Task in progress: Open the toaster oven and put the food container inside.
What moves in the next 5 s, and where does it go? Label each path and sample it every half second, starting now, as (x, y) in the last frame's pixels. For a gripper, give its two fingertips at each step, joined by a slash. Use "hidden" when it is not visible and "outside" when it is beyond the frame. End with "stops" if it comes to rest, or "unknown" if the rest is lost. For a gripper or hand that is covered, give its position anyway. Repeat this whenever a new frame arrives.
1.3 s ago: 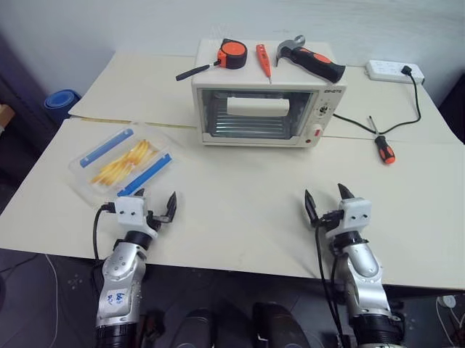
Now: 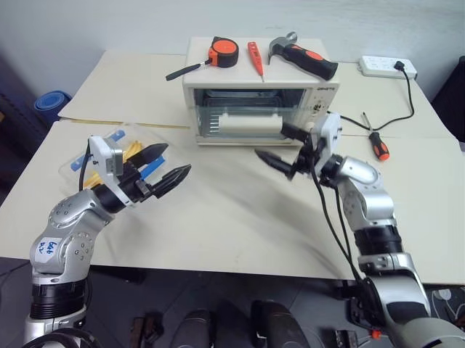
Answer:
glass toaster oven door with white handle: (249, 124) (247, 150) (248, 161) (248, 167) (256, 168) (249, 167) stops
clear food container with blue clips: (116, 165) (116, 165) (119, 165) (121, 165) (129, 162) (121, 165) (113, 177) (187, 160) (240, 156) (246, 157) (247, 142)
left gripper: (168, 144)/(191, 165) (196, 129)/(205, 135) (210, 158)/(213, 160) (149, 189)/(161, 195) (64, 198)/(68, 201) (91, 175)/(93, 179) (71, 173)/(75, 180) (146, 146)/(149, 157) (204, 130)/(205, 138) (181, 137)/(186, 145) (189, 136)/(194, 142)
right gripper: (255, 150)/(276, 125) (259, 193)/(276, 163) (286, 210)/(305, 180) (286, 198)/(305, 164) (263, 210)/(277, 171) (264, 208)/(278, 169) (267, 207)/(283, 170) (275, 214)/(292, 179) (281, 214)/(303, 181) (275, 215)/(287, 196) (272, 187)/(280, 175)

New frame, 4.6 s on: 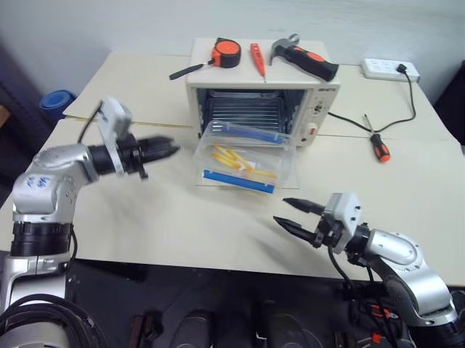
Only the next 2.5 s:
glass toaster oven door with white handle: (249, 167) (249, 167) (249, 167) (250, 154) (250, 131) (258, 114)
clear food container with blue clips: (245, 157) (247, 138) (249, 118) (250, 115) (250, 115) (256, 115)
left gripper: (173, 139)/(179, 148) (193, 135)/(198, 140) (213, 130)/(216, 133) (191, 144)/(199, 154) (162, 158)/(176, 175) (139, 170)/(158, 195)
right gripper: (273, 216)/(283, 199) (272, 179)/(279, 169) (271, 143)/(275, 139) (282, 142)/(286, 138) (299, 130)/(303, 125) (304, 170)/(308, 157)

